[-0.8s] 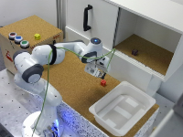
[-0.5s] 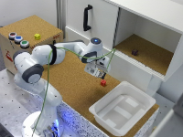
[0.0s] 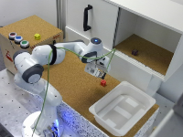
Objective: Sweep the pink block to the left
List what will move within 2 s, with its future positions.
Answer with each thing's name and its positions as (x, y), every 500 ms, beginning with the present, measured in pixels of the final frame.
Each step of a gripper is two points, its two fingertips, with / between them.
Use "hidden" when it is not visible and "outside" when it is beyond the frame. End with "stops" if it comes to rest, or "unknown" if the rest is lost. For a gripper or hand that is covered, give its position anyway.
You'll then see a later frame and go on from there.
gripper: (103, 72)/(94, 68) (106, 74)/(98, 69) (110, 78)/(102, 74) (110, 81)/(105, 78) (107, 81)/(107, 81)

